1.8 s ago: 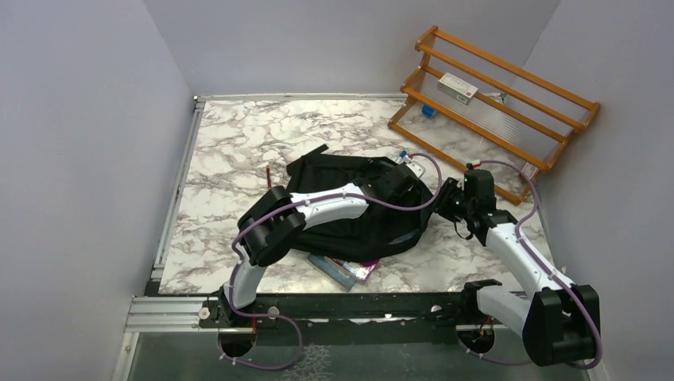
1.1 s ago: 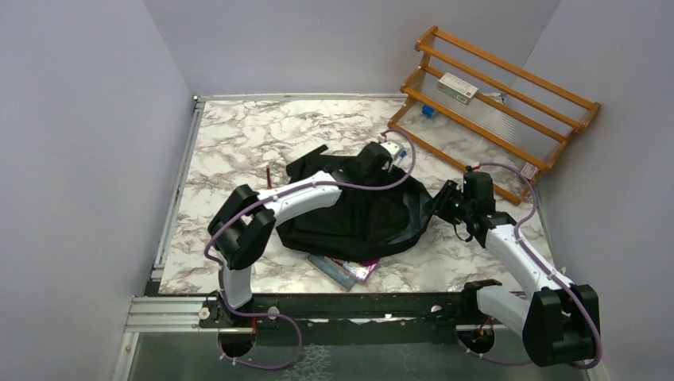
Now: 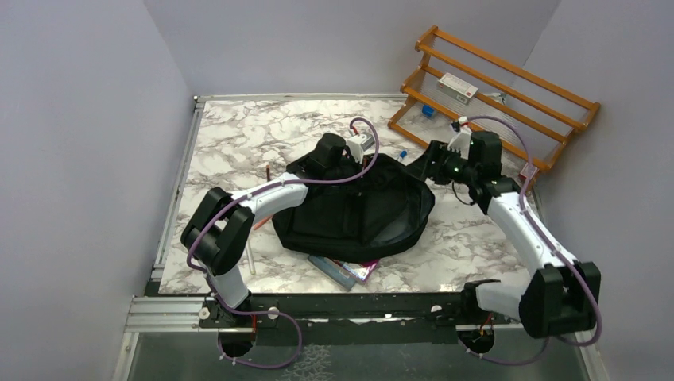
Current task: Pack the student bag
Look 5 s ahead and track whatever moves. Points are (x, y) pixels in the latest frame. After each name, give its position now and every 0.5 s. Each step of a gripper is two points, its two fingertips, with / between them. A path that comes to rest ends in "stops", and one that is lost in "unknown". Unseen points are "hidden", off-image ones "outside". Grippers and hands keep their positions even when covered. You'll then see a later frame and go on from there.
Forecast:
robot's left gripper: (378, 189)/(378, 189) (379, 188)/(379, 188) (367, 173)/(382, 182) (374, 160)/(394, 172) (381, 157)/(406, 170) (384, 162)/(410, 177) (380, 164)/(388, 170) (366, 163)/(366, 163) (353, 159)/(353, 159) (330, 169)/(330, 169) (306, 193)/(311, 194)
robot's right gripper: (405, 168)/(419, 171) (397, 170)/(399, 170) (396, 163)/(396, 163) (395, 145)/(395, 145) (390, 139)/(390, 139) (388, 135)/(388, 135) (389, 136)/(389, 136) (406, 138)/(413, 151) (419, 175)/(444, 186) (419, 201)/(434, 206) (421, 195)/(424, 196)

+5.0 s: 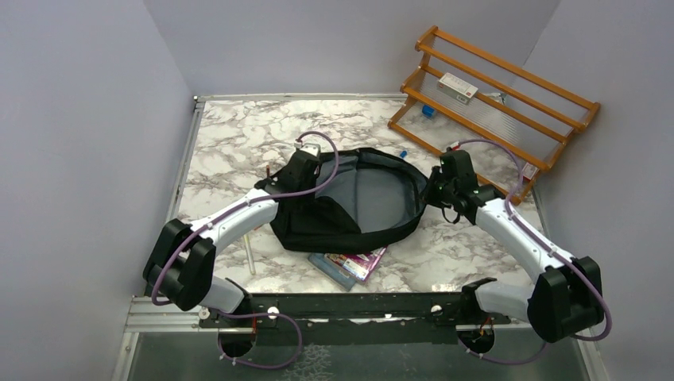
black backpack: (349, 200) (347, 198) (343, 192) (342, 192) (342, 192) (341, 192) (348, 177) (346, 150) (332, 113) (329, 94) (321, 137)
robot's left gripper: (306, 193)/(311, 194) (296, 192)/(313, 194) (301, 155)/(321, 158) (332, 160)/(354, 168) (331, 174)/(354, 182) (325, 178)/(344, 187) (333, 174)/(334, 175) (321, 120)/(321, 120) (298, 75)/(298, 75) (296, 57)/(296, 57) (301, 106)/(301, 106)
robot's right gripper: (421, 196)/(424, 197) (415, 189)/(415, 189) (406, 168)/(406, 168) (400, 165)/(400, 165) (400, 165)/(400, 165) (399, 165)/(399, 165) (403, 163)/(403, 163) (405, 129)/(405, 129) (392, 97)/(392, 97) (382, 85)/(382, 85) (372, 131)/(373, 131)

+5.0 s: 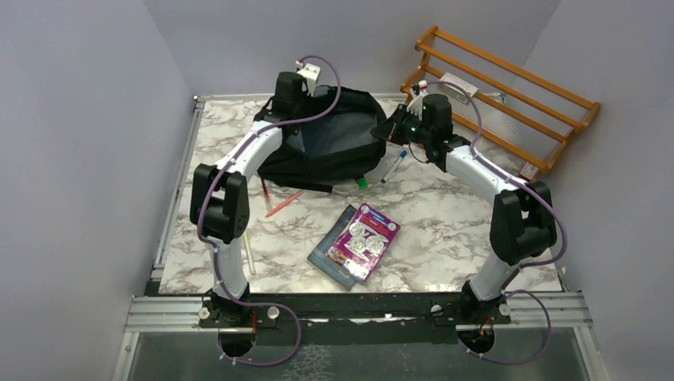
black backpack: (321, 137) (320, 148) (320, 150) (318, 150) (319, 153) stops
purple book: (362, 242) (362, 242) (362, 242) (362, 242) (362, 242) (362, 242) (363, 237) (377, 216) (377, 225) (376, 220) (374, 209)
robot's left gripper: (301, 107)/(301, 107) (303, 122)/(303, 122) (306, 125)/(306, 125) (309, 127)/(309, 127) (314, 131)/(314, 131) (315, 133)/(315, 133) (315, 133)/(315, 133) (315, 134)/(315, 134) (318, 140)/(321, 142) (314, 140)/(340, 148) (334, 149)/(352, 165)
robot's right gripper: (372, 132)/(373, 132) (378, 149)/(389, 152) (392, 193)/(415, 197) (385, 222)/(404, 226) (385, 226)/(397, 233) (386, 233)/(389, 236) (390, 224)/(391, 226) (403, 212)/(404, 215) (403, 222)/(405, 225) (402, 218)/(404, 220) (399, 201)/(401, 200)

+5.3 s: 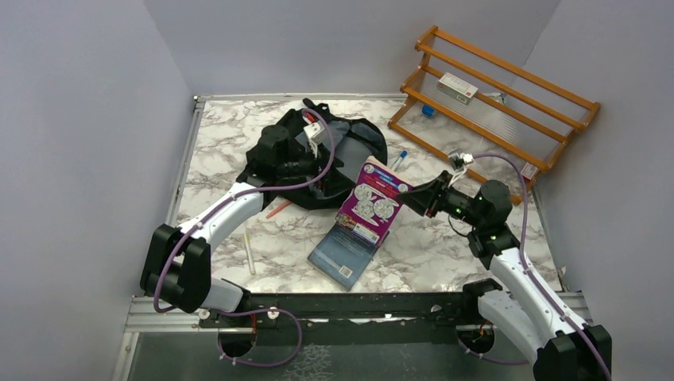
purple book: (374, 201) (375, 199) (375, 196) (373, 192) (371, 192) (366, 200) (358, 207) (356, 206) (362, 211) (365, 206) (381, 181)
robot's left gripper: (345, 164)/(356, 184) (358, 176)/(361, 198) (366, 191)/(366, 203) (369, 193)/(368, 198) (366, 188)/(366, 193) (357, 209)/(357, 214) (352, 209)/(352, 214) (352, 207)/(352, 213) (355, 210)/(355, 216) (356, 207)/(356, 216) (337, 158)/(354, 184)
robot's right gripper: (398, 194)/(400, 192) (398, 194)/(400, 191) (399, 190)/(400, 187) (403, 183)/(406, 179) (407, 168)/(421, 150) (393, 167)/(396, 144) (373, 198)/(371, 176) (364, 206)/(364, 192) (364, 206)/(364, 192) (367, 204)/(367, 198) (393, 178)/(399, 176)

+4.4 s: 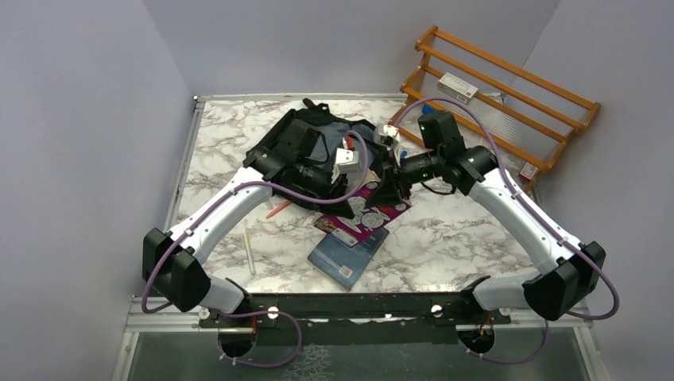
purple book: (362, 211) (378, 186) (393, 162) (393, 146) (414, 150) (422, 161) (423, 172) (395, 163) (367, 154) (347, 151) (332, 152)
robot's left gripper: (355, 209)/(355, 215) (344, 168)/(357, 195) (318, 138)/(344, 157) (297, 128)/(326, 139) (314, 133)/(338, 150) (312, 142)/(329, 162) (317, 153)/(319, 154) (315, 136)/(315, 136) stops
robot's right gripper: (365, 203)/(365, 198) (386, 186)/(391, 182) (412, 154)/(416, 160) (411, 139)/(413, 147) (437, 144)/(438, 152) (445, 165)/(447, 172) (440, 166)/(443, 173) (416, 148)/(420, 154) (380, 144)/(384, 149) (346, 148)/(348, 153) (323, 147)/(326, 152)

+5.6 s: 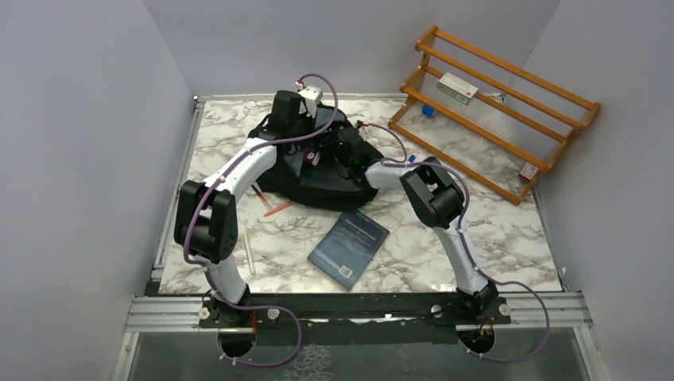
robot's left gripper: (313, 135)/(313, 135) (314, 134)/(314, 134) (314, 134)/(314, 134) (314, 135)/(314, 135) (314, 139)/(316, 140) (311, 138)/(325, 142) (310, 145)/(329, 150) (325, 208)/(343, 215) (325, 228)/(343, 234) (332, 237)/(349, 244) (336, 236)/(355, 243)
robot's right gripper: (308, 140)/(310, 144) (300, 140)/(306, 148) (304, 143)/(317, 156) (323, 152)/(340, 164) (346, 144)/(365, 153) (381, 190)/(401, 200) (385, 211)/(404, 224) (384, 221)/(403, 235) (378, 232)/(396, 246) (368, 223)/(384, 238) (378, 214)/(396, 226)

